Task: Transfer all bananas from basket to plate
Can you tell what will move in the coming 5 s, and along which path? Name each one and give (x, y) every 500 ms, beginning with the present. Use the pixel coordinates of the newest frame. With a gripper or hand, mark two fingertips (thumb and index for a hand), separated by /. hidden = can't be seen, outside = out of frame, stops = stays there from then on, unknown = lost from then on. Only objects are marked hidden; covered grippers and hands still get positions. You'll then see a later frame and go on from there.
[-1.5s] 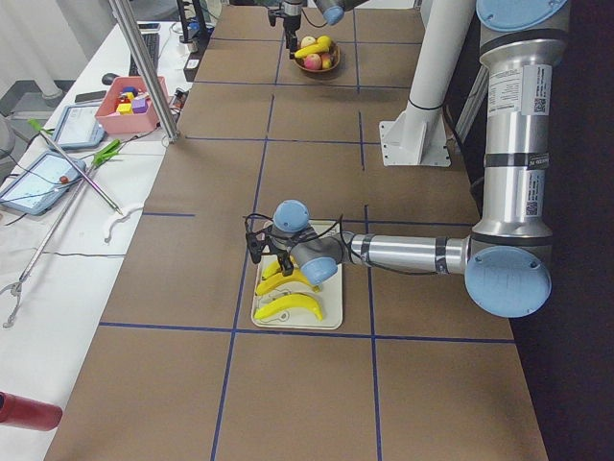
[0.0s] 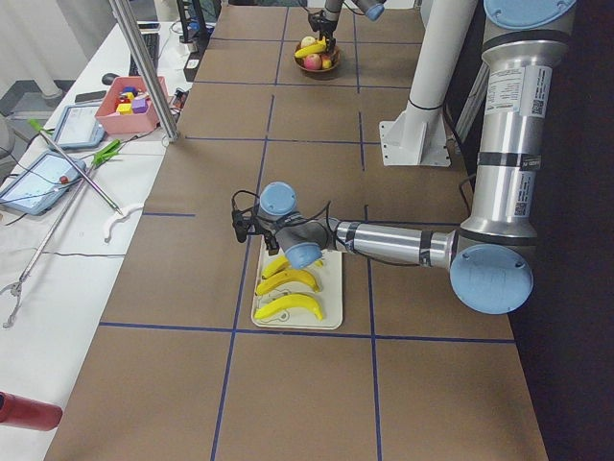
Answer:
yellow banana: (312, 49) (312, 48) (307, 46) (302, 43) (298, 40) (293, 51) (288, 66) (283, 81) (286, 88) (289, 95) (288, 97)
robot's left gripper: (269, 248)/(263, 222) (269, 249)/(262, 223) (269, 250)/(263, 224) (269, 249)/(263, 223) (265, 233)/(258, 207) (258, 201)/(252, 175) (262, 155)/(258, 129) (269, 122)/(269, 97) (282, 108)/(284, 83) (284, 101)/(285, 78) (282, 95)/(283, 84)
robot's right gripper: (328, 54)/(322, 43) (327, 53)/(323, 46) (325, 49)/(322, 44) (323, 42)/(321, 38) (317, 43)/(314, 40) (303, 47)/(302, 45) (299, 64)/(298, 64) (298, 89)/(297, 89) (302, 97)/(300, 97) stops

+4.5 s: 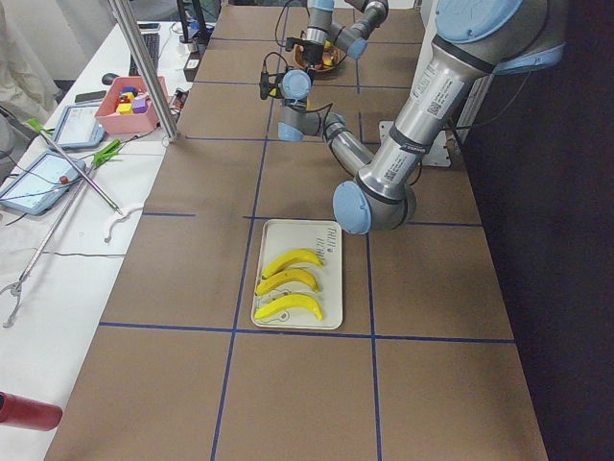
yellow banana: (289, 95) (288, 97) (287, 98) (287, 107) (289, 148) (291, 189) (291, 218) (290, 228) (289, 239) stops
robot's left gripper: (284, 101)/(285, 78) (282, 95)/(283, 84) (281, 96)/(281, 86) (277, 118)/(277, 109) (271, 168)/(268, 160) (276, 203)/(271, 196) (284, 234)/(278, 228) (282, 244)/(276, 237) (277, 244)/(267, 225) (258, 255)/(257, 231) (240, 288)/(252, 262)
robot's right gripper: (304, 98)/(303, 98) (305, 98)/(304, 98) (305, 94)/(302, 95) (299, 79)/(295, 81) (287, 75)/(286, 76) (279, 72)/(280, 69) (277, 67)/(278, 63) (277, 68)/(278, 64) (276, 66)/(277, 59) (279, 47)/(277, 38) (290, 25)/(284, 16)

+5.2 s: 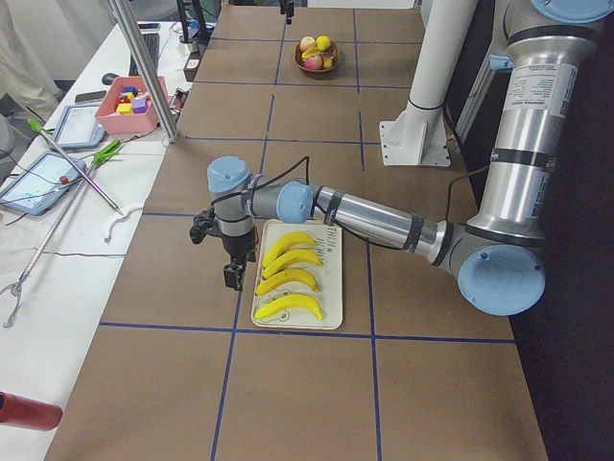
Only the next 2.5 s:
human hand on the left: outside outside (58, 49)/(55, 58) (51, 65)/(49, 74) (45, 81)/(43, 90) (42, 89)/(40, 98)
robot's left gripper: (238, 306)/(252, 278) (252, 328)/(261, 295) (255, 332)/(265, 298) (266, 333)/(275, 299) (270, 333)/(279, 299) (271, 334)/(280, 301)
robot's right gripper: (294, 18)/(287, 10) (303, 9)/(300, 1) stops

